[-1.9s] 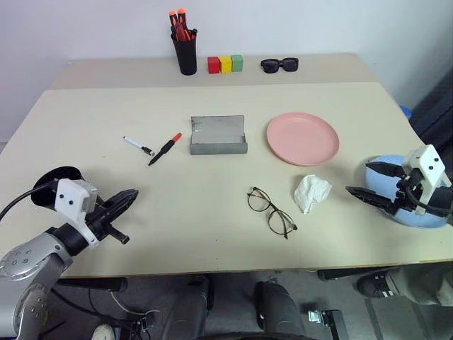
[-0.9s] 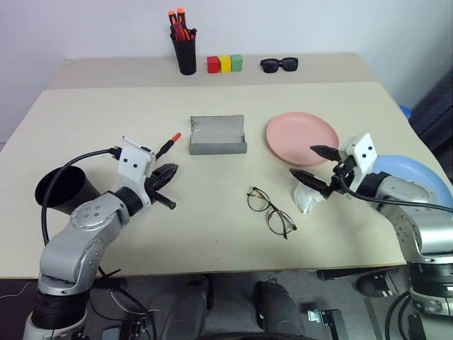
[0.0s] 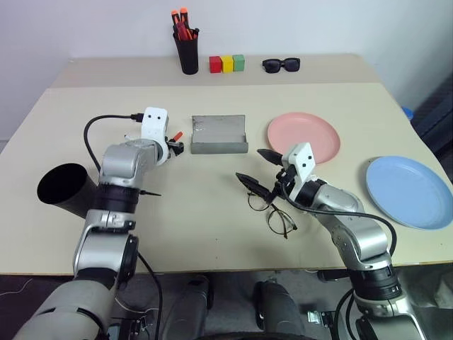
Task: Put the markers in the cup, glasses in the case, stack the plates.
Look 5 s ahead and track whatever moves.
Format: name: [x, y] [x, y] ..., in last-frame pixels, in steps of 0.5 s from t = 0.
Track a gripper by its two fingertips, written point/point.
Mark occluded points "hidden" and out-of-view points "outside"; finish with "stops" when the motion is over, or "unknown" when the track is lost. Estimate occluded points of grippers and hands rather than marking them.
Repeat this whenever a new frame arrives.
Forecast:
black marker with red cap: [165, 149] [165, 149] [164, 127] [41, 84] [16, 131] [64, 185] [73, 190] stops
white marker with black cap: [137, 146] hidden hidden [137, 146] [137, 146] [137, 146] hidden hidden hidden [83, 54] [24, 117]
left gripper: [159, 144]/[171, 152] [162, 147]/[167, 150] [161, 124]/[166, 125] [39, 81]/[44, 83] [13, 122]/[18, 122] [2, 149]/[36, 138] [81, 136]/[111, 128] [133, 147]/[147, 140] [136, 147]/[142, 143] [101, 87]/[106, 84] [18, 109]/[23, 106]
right gripper: [236, 173]/[256, 150] [235, 172]/[257, 150] [231, 178]/[251, 154] [227, 174]/[245, 147] [219, 172]/[236, 144] [213, 173]/[230, 145] [213, 168]/[230, 141] [217, 176]/[233, 149] [216, 184]/[231, 156] [216, 188]/[231, 159] [205, 202]/[214, 165]

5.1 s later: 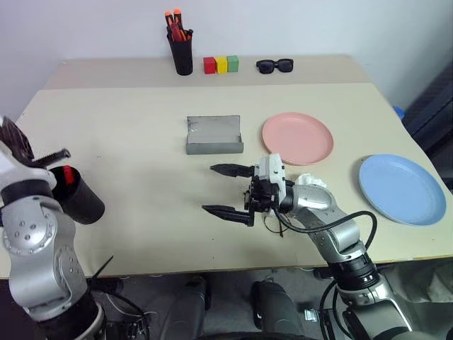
white marker with black cap: [10, 133] [13, 167] [15, 169] hidden hidden hidden hidden hidden hidden hidden hidden
gray glasses case: [217, 135] [217, 135] [217, 135] [217, 135] [217, 135] [216, 136] [215, 136] [211, 146] [212, 158] [212, 166] [212, 166]
left gripper: [1, 119]/[6, 116] [5, 164]/[13, 159] [11, 170]/[19, 165] [0, 186]/[33, 161] [97, 98]/[149, 105] [172, 121]/[200, 132] [203, 138]/[214, 148] [213, 149]/[217, 159] [217, 156]/[220, 174] [220, 156]/[226, 183] [212, 186]/[222, 216]
right gripper: [202, 206]/[210, 167] [197, 210]/[205, 170] [197, 208]/[206, 170] [197, 208]/[205, 171] [198, 208]/[207, 171] [223, 203]/[236, 169] [253, 199]/[271, 169] [265, 197]/[284, 170] [267, 200]/[283, 174] [265, 205]/[280, 179] [265, 209]/[278, 187]

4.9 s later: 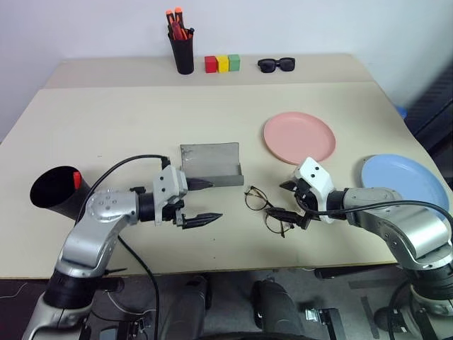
gray glasses case: [212, 166] [212, 166] [212, 166] [212, 166] [212, 168] [214, 168] [216, 167] [215, 170] [213, 179] stops
round-framed eyeglasses: [269, 211] [268, 209] [267, 203] [233, 173] [215, 164] [215, 172] [215, 172] [214, 172] hidden hidden hidden
pink plate: [300, 138] [300, 138] [300, 138] [300, 138] [300, 138] [300, 138] [300, 138] [300, 138] [300, 138] [300, 138] [313, 136]
left gripper: [214, 184]/[223, 215] [204, 192]/[217, 220] [193, 198]/[210, 222] [181, 190]/[202, 210] [174, 185]/[197, 203] [180, 172]/[200, 188] [204, 133]/[209, 135] [204, 135]/[210, 138] [207, 161]/[211, 164] [213, 167]/[217, 170] [225, 171]/[229, 175]
right gripper: [265, 210]/[279, 186] [267, 205]/[275, 193] [268, 197]/[270, 193] [232, 168]/[234, 164] [214, 159]/[216, 155] [217, 174]/[221, 165] [240, 181]/[245, 154] [254, 191]/[264, 166] [265, 170]/[277, 148] [274, 160]/[281, 148] [292, 156]/[295, 151]

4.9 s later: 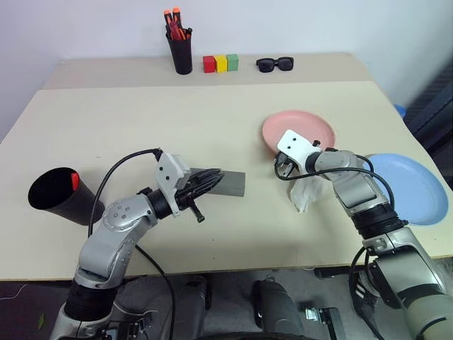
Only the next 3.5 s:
pink plate: [299, 136] [370, 138] [423, 152] [418, 183] [415, 192] stops
crumpled white tissue: [311, 193] [311, 193] [311, 193] [311, 193] [314, 194] [320, 193] [406, 181] [409, 200]
left gripper: [221, 169]/[224, 174] [244, 176]/[247, 181] [259, 184]/[262, 190] [255, 187]/[258, 192] [256, 185]/[259, 191] [257, 188]/[260, 193] [262, 191]/[264, 197] [239, 164]/[242, 167]
right gripper: [279, 154]/[282, 149] [343, 163]/[347, 158] [390, 178]/[394, 173] [358, 188]/[369, 174] [317, 189]/[330, 174] [311, 186]/[315, 181] [400, 174]/[405, 168] [358, 151]/[384, 133]

